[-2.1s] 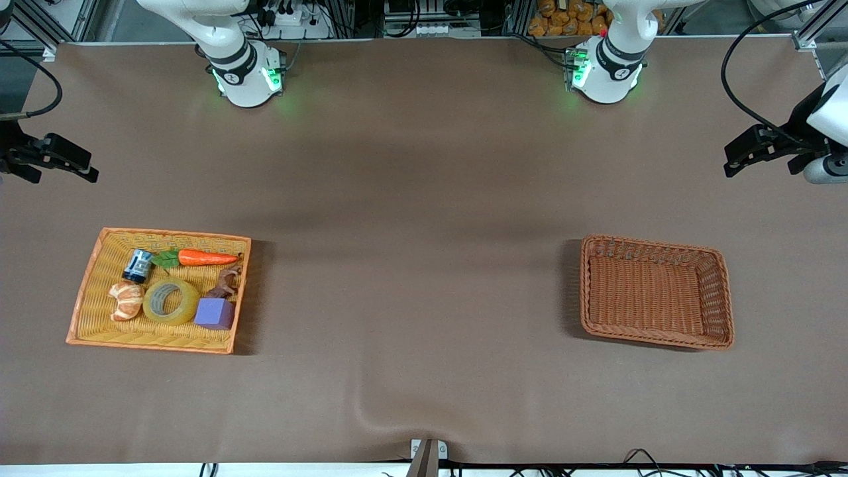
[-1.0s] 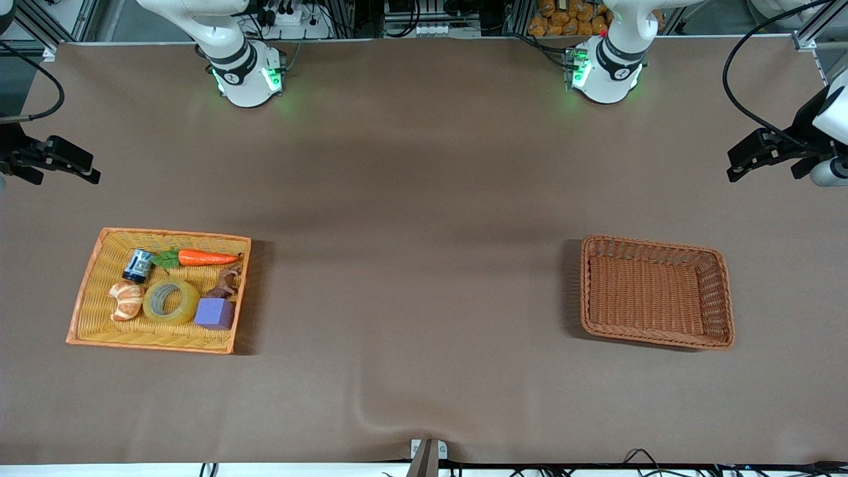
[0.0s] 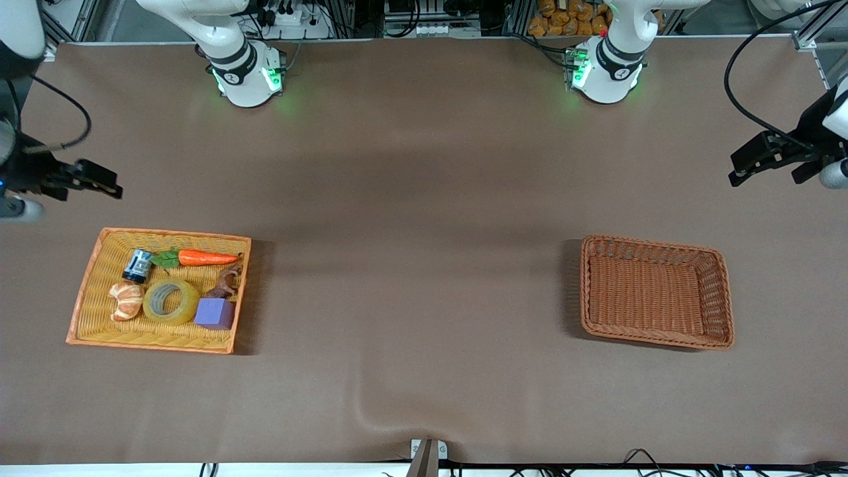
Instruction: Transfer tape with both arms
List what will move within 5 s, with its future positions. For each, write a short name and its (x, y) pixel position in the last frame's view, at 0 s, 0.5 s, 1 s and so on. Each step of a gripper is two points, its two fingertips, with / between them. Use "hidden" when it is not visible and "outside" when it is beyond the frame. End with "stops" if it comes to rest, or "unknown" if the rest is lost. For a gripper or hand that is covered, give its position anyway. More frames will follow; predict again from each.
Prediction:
robot's left gripper: (734, 183)/(791, 179) (726, 185)/(782, 182) (729, 183)/(785, 179) (733, 179)/(790, 175) (734, 179)/(792, 176) (732, 179)/(789, 175) (726, 175)/(784, 173) (720, 172)/(778, 171) (715, 169)/(773, 169) (703, 168)/(761, 168) (704, 169)/(762, 169)
robot's right gripper: (71, 198)/(121, 196) (117, 261)/(161, 259) (118, 311)/(158, 303) (125, 303)/(161, 297) (135, 295)/(169, 291) (134, 296)/(169, 292) (138, 294)/(172, 292) (147, 292)/(168, 291) (154, 292)/(162, 291) (139, 301)/(148, 300) (135, 299)/(144, 297)

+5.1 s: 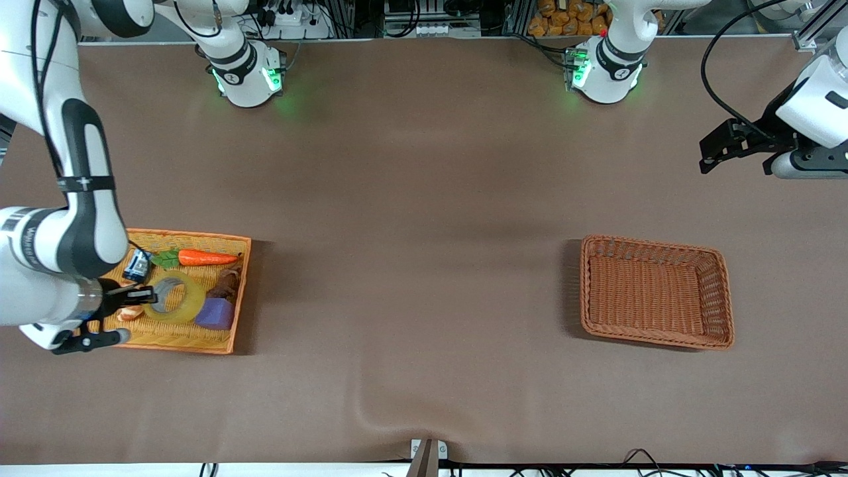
yellow tape roll: (174, 297) (247, 287) (331, 270) (414, 254) (464, 236) (477, 231) stops
robot's left gripper: (704, 169)/(762, 170) (711, 171)/(768, 170) (710, 171)/(768, 170) (707, 176)/(763, 175) (680, 201)/(732, 201) (617, 229)/(664, 228) (596, 236)/(641, 236) (548, 241)/(589, 239) (495, 236)/(531, 228) (484, 241)/(516, 231) (478, 238)/(507, 228)
robot's right gripper: (143, 300)/(152, 298) (220, 289)/(229, 287) (319, 257)/(328, 257) (392, 245)/(400, 247) (444, 223)/(451, 227) (459, 216)/(466, 221) (452, 212)/(474, 228) (426, 229)/(456, 246) (320, 286)/(356, 290) (216, 306)/(251, 302) (131, 270)/(179, 262)

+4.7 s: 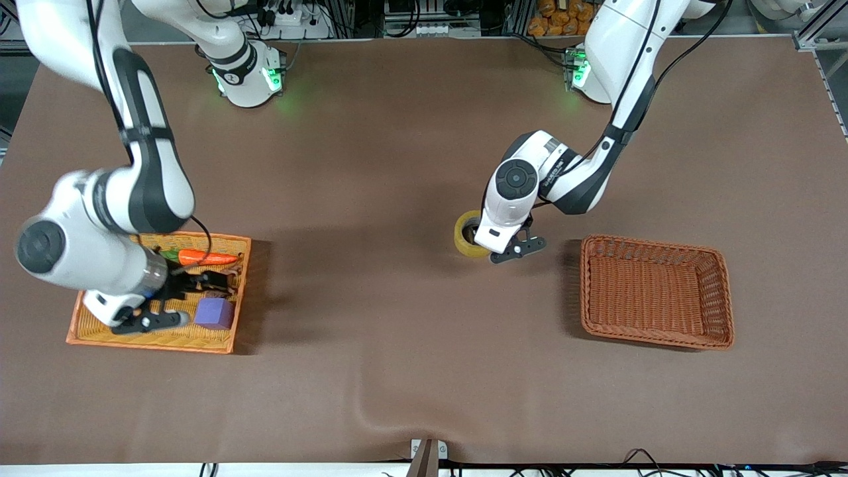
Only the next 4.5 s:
yellow tape roll: (476, 233) (475, 234) (496, 243) (550, 265) (608, 284) (645, 291) stops
robot's left gripper: (482, 241)/(512, 231) (477, 236)/(503, 227) (485, 238)/(493, 235) (517, 256)/(525, 253) (626, 279)/(635, 276) (661, 289)/(672, 287) (670, 295)/(712, 290) (715, 240)/(771, 233) (742, 179)/(802, 174) (738, 175)/(797, 171)
robot's right gripper: (187, 296)/(225, 290) (104, 240)/(154, 233) (66, 222)/(118, 218) (44, 186)/(97, 183) (41, 178)/(92, 178) (34, 176)/(92, 176) (47, 180)/(101, 179) (37, 178)/(92, 178) stops

